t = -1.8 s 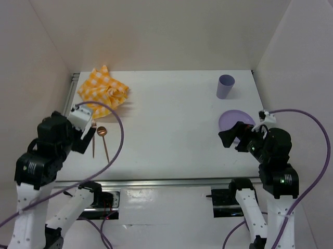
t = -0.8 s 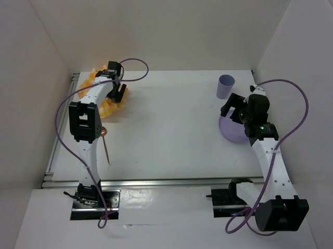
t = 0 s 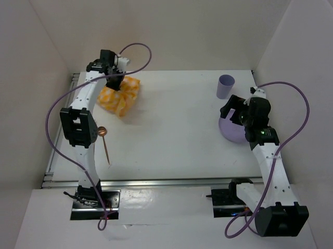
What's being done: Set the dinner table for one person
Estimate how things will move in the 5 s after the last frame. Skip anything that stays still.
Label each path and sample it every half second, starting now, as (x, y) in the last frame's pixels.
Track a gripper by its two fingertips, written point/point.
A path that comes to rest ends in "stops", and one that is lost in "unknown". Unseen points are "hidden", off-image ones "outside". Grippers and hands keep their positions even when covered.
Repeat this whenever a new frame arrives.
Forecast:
orange checkered cloth: (119, 95) (139, 105) (154, 121) (158, 125) (158, 125) (158, 125) (158, 124) (161, 121) (162, 126) (166, 129) (169, 129)
robot's left gripper: (120, 90)/(120, 90) (141, 89)/(141, 89) (120, 125)/(130, 135) (146, 110)/(151, 127) (168, 131)/(171, 147) (172, 140)/(176, 155) (175, 147)/(175, 147) (161, 111)/(161, 111) (130, 88)/(130, 88) (124, 87)/(134, 92) (122, 91)/(136, 98)
robot's right gripper: (222, 109)/(238, 115) (214, 111)/(230, 114) (200, 115)/(214, 116) (194, 122)/(210, 124) (192, 121)/(207, 125) (190, 120)/(203, 123) (194, 123)/(194, 123) (199, 126)/(199, 126) (208, 138)/(208, 138) (203, 143)/(216, 148) (200, 129)/(204, 130)

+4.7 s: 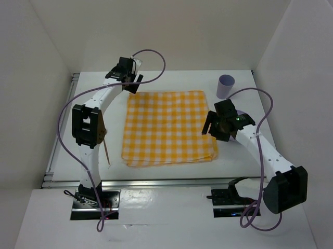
purple plate: (237, 126) (237, 126) (237, 126) (237, 126) (237, 126) (237, 125) (235, 119) (210, 90) (172, 113) (164, 127) (164, 129)
robot's left gripper: (118, 82)/(132, 89) (129, 108)/(141, 116) (129, 110)/(140, 117) (130, 109)/(142, 116) (129, 106)/(142, 113) (127, 107)/(140, 114) (125, 108)/(138, 115) (118, 105)/(132, 110) (95, 103)/(111, 106) (90, 111)/(106, 113) (89, 124)/(104, 126)
robot's right gripper: (203, 133)/(216, 138) (199, 131)/(199, 131) (197, 135)/(204, 138) (219, 123)/(229, 138) (231, 135)/(232, 151) (231, 140)/(230, 143) (234, 138)/(234, 138) (234, 111)/(234, 111) (180, 111)/(180, 111) (181, 127)/(181, 127) (177, 124)/(187, 126)

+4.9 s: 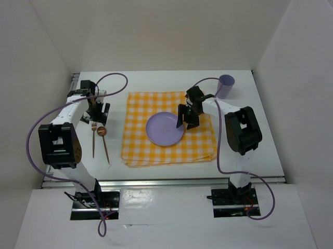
copper spoon: (104, 142) (104, 142) (104, 142) (104, 142) (108, 139) (112, 108) (125, 95) (128, 96) (145, 96) (190, 102) (195, 116)
robot's left gripper: (89, 123)/(104, 125) (93, 131)/(103, 132) (98, 140)/(108, 140) (101, 142)/(107, 143) (109, 141)/(109, 141) (113, 106)/(113, 106) (128, 96)/(128, 96) (130, 98)/(130, 98) (126, 101)/(136, 101) (109, 101)/(120, 100) (107, 104)/(119, 103)
robot's right gripper: (177, 127)/(187, 128) (177, 114)/(187, 115) (175, 119)/(185, 120) (176, 117)/(186, 118) (178, 118)/(187, 119) (151, 123)/(160, 120) (124, 117)/(131, 113) (129, 112)/(129, 112) (144, 112)/(145, 112) (194, 112)/(194, 112) (192, 130)/(193, 130)

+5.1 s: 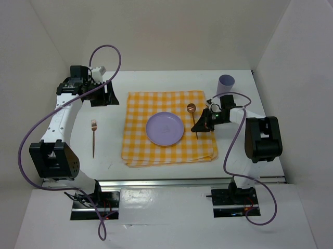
copper spoon: (194, 118) (195, 122) (197, 126) (198, 126) (197, 126) stops
copper fork: (94, 136) (94, 136) (94, 136) (94, 136) (94, 136) (94, 136) (94, 136) (94, 136) (96, 136) (110, 109) (136, 120)
robot's left gripper: (107, 104)/(119, 103) (106, 104)/(118, 103) (106, 104)/(118, 103) (106, 104)/(118, 103) (106, 104)/(118, 103) (105, 104)/(116, 103) (89, 128)/(101, 131) (87, 141)/(99, 143) (95, 142)/(95, 142) (115, 113)/(115, 113) (137, 126)/(137, 126)
robot's right gripper: (192, 130)/(192, 130) (193, 136)/(194, 137) (193, 135)/(195, 138) (194, 131)/(199, 136) (191, 133)/(197, 139) (194, 129)/(201, 134) (189, 125)/(197, 128) (187, 125)/(196, 128) (189, 123)/(198, 125) (190, 123)/(199, 125) (192, 123)/(201, 125)

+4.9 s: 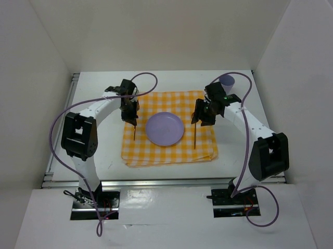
copper fork: (136, 118) (139, 128) stops
purple cup: (225, 87) (225, 87) (225, 87) hidden (225, 87) (226, 87) (226, 87) (212, 84) (198, 87) (196, 95) (196, 96)
robot's left gripper: (136, 124)/(136, 124) (138, 133)/(138, 133) (138, 133)/(139, 133) (131, 132)/(142, 132) (127, 116)/(138, 116) (119, 114)/(130, 114) (118, 116)/(129, 116) (114, 115)/(125, 114) stops
robot's right gripper: (192, 123)/(201, 125) (193, 123)/(202, 126) (193, 124)/(203, 126) (195, 117)/(206, 120) (232, 85)/(241, 91) (232, 84)/(240, 89) (233, 89)/(234, 89) (222, 85)/(222, 85) (207, 88)/(207, 88) (202, 95)/(204, 95) (193, 91)/(209, 92)

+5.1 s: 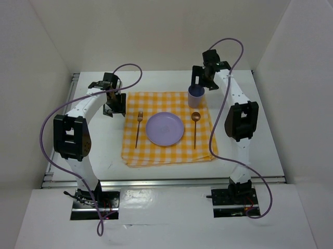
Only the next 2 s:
robot's left gripper: (113, 116)/(124, 116) (105, 113)/(117, 113) (79, 127)/(94, 128) (67, 147)/(85, 151) (68, 156)/(86, 159)
robot's right gripper: (193, 88)/(209, 89) (212, 86)/(231, 90) (218, 129)/(235, 136) (217, 145)/(232, 151) (216, 151)/(231, 157)

